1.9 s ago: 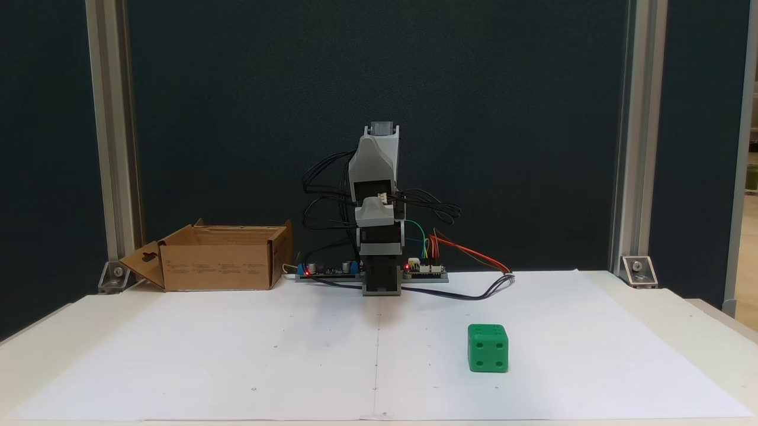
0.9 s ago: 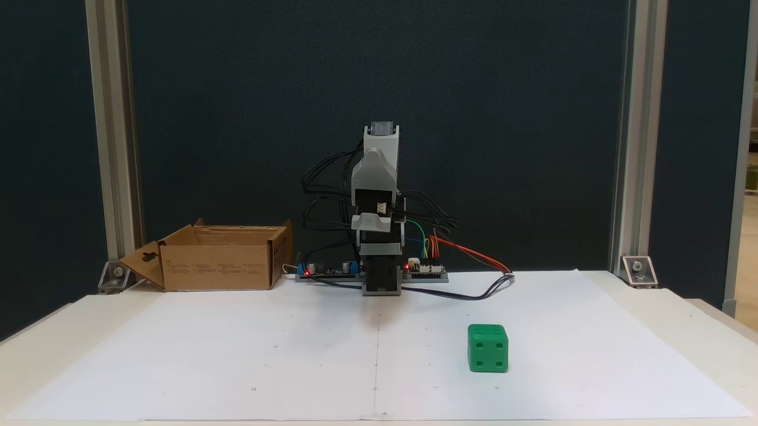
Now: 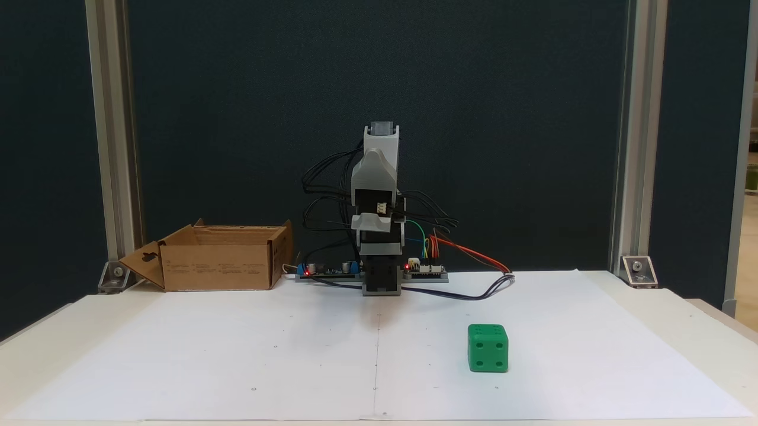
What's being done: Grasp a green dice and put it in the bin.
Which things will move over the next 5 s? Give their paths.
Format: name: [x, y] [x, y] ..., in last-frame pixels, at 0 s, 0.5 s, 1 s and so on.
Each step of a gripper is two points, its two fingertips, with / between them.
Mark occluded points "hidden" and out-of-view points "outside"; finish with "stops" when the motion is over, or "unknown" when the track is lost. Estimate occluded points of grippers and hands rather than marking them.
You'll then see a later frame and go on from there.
gripper: [379, 153]/[376, 202] [384, 173]/[382, 225] [416, 111]/[423, 166] [470, 227]/[463, 237] [463, 247]/[458, 240] [471, 254]/[466, 250] [481, 287]/[480, 280] [503, 303]/[502, 295] [500, 335]/[499, 320] [502, 363]/[502, 344] [501, 380]/[501, 359]

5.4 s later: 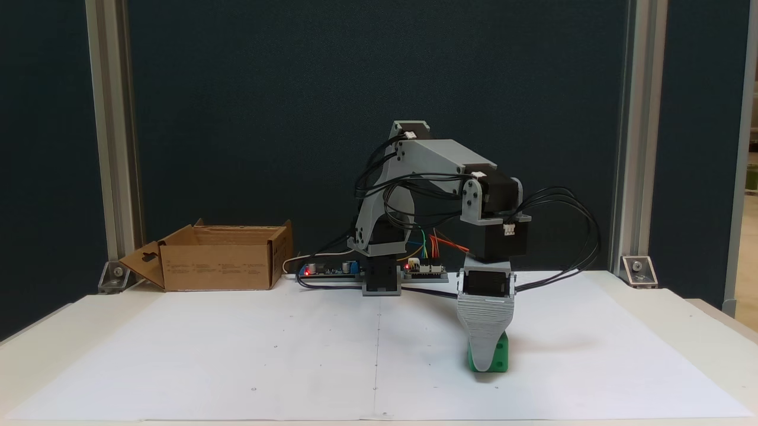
green dice: [488, 348] [487, 346] [497, 234] [379, 211] [302, 208] [244, 222] [238, 240] hidden hidden hidden hidden
gripper: [500, 384]/[500, 362] [500, 382]/[500, 370] [508, 255]/[507, 253] [368, 234]/[383, 235] [182, 202]/[206, 209] [228, 232]/[244, 234] [218, 243]/[235, 246] [184, 234]/[218, 243] [149, 107]/[180, 147] [330, 152]/[342, 199] [377, 224]/[381, 266]

